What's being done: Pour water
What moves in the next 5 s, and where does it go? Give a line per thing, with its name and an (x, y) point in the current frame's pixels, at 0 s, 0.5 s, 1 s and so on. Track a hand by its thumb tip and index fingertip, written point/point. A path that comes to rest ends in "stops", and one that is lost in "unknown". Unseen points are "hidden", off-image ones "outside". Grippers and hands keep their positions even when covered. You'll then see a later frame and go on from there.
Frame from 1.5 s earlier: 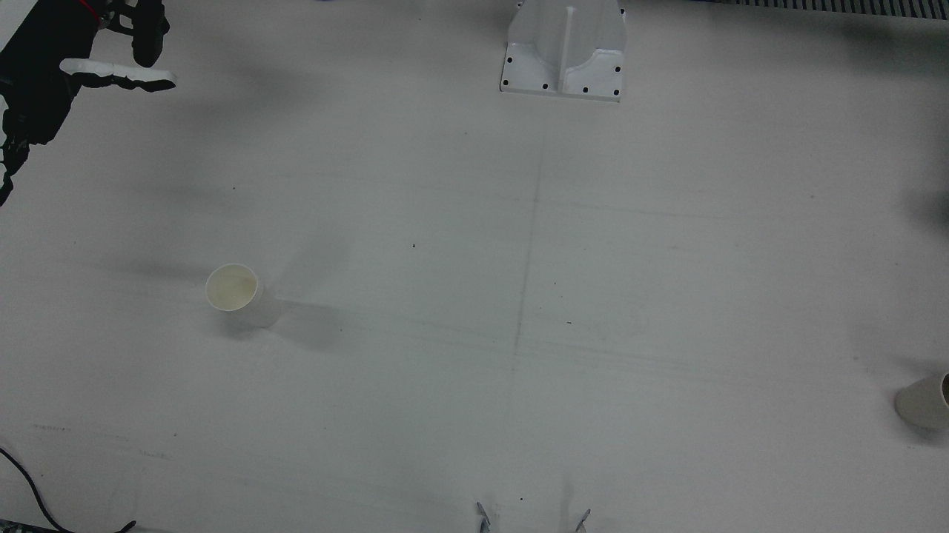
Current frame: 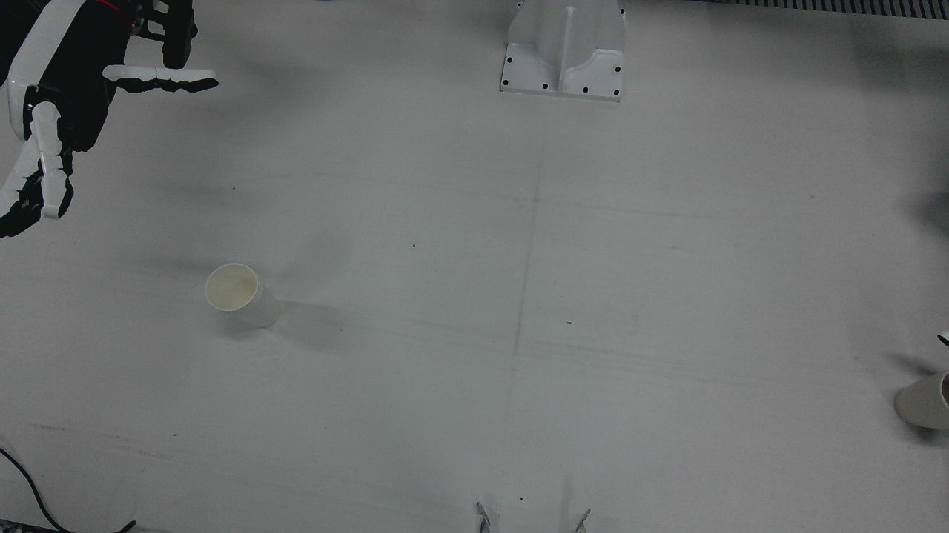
grey-beige cup: (930, 401) (930, 401) (930, 401) (931, 402) (938, 404) (939, 393) (940, 381) (940, 371) (942, 368) stops
left robot hand: (216, 80)/(55, 218) (218, 83)/(58, 218) (219, 85)/(61, 218) (220, 86)/(65, 218) (221, 83)/(69, 218) (232, 131)/(96, 258) (245, 184)/(124, 303) (256, 229)/(150, 341) (260, 236)/(161, 341) (265, 244)/(172, 341) (270, 250)/(181, 343)
right robot hand: (937, 336)/(948, 441) (930, 338)/(948, 445) (923, 340)/(948, 449) (918, 349)/(948, 448) (919, 374)/(946, 436) (921, 365)/(947, 427) (922, 353)/(948, 418) (925, 343)/(948, 410) (930, 339)/(948, 406) (935, 335)/(948, 403) (937, 334)/(948, 401)

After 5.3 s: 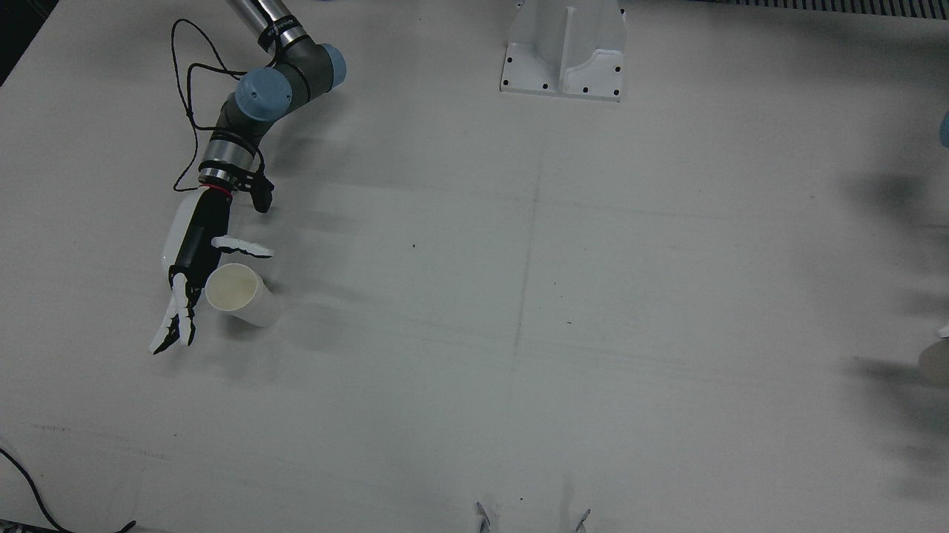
white paper cup: (242, 295) (247, 295) (249, 290) (251, 284) (249, 278) (239, 271) (296, 222) (372, 160) (419, 110) (384, 97) (321, 95)
grey-beige cup: (946, 363) (947, 361) (928, 358) (905, 355) (832, 337) (671, 294) (598, 257) (553, 221) (524, 198) (545, 212) (640, 257)
left robot hand: (273, 255)/(187, 345) (287, 268)/(231, 341) (290, 270)/(246, 329) (290, 271)/(256, 315) (289, 269)/(259, 305) (286, 262)/(249, 300) (341, 204)/(319, 246) (414, 130)/(413, 177) (461, 73)/(471, 122) (430, 63)/(425, 109) (374, 65)/(348, 108)
right robot hand: (939, 333)/(948, 400) (943, 332)/(948, 398) (910, 328)/(920, 393) (871, 324)/(886, 386) (793, 305)/(805, 364) (642, 261)/(640, 315) (583, 223)/(567, 275) (552, 187)/(523, 239) (534, 163)/(496, 216) (552, 174)/(514, 230) (562, 181)/(525, 238)

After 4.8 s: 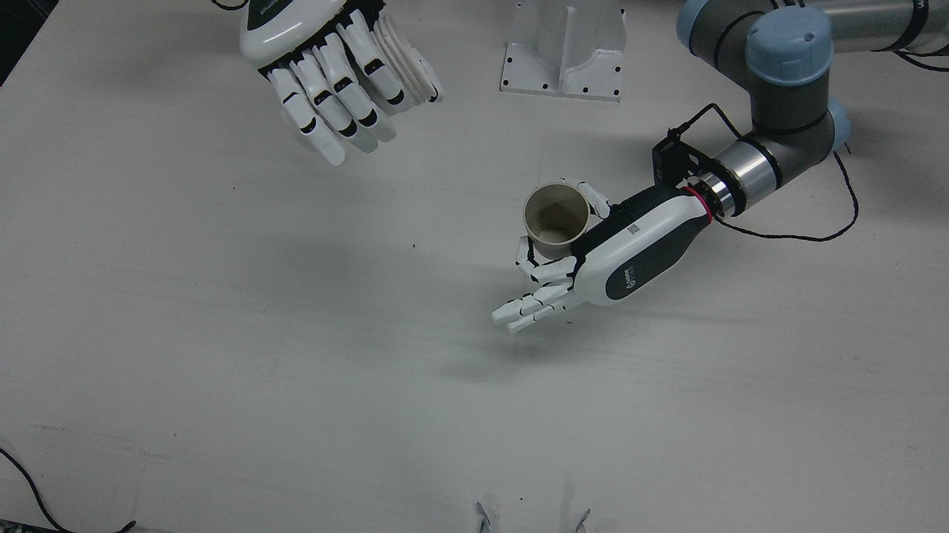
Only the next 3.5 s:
white paper cup: (365, 89) (266, 104) (166, 119) (176, 160) (191, 203) (200, 229) (205, 237) (234, 274)
grey-beige cup: (556, 221) (747, 303) (938, 385) hidden hidden hidden hidden hidden
left robot hand: (412, 58)/(399, 102) (325, 75)/(284, 114) (237, 92)/(169, 127) (240, 135)/(177, 175) (247, 180)/(192, 224) (252, 208)/(202, 255) (255, 217)/(205, 261) (256, 222)/(203, 272)

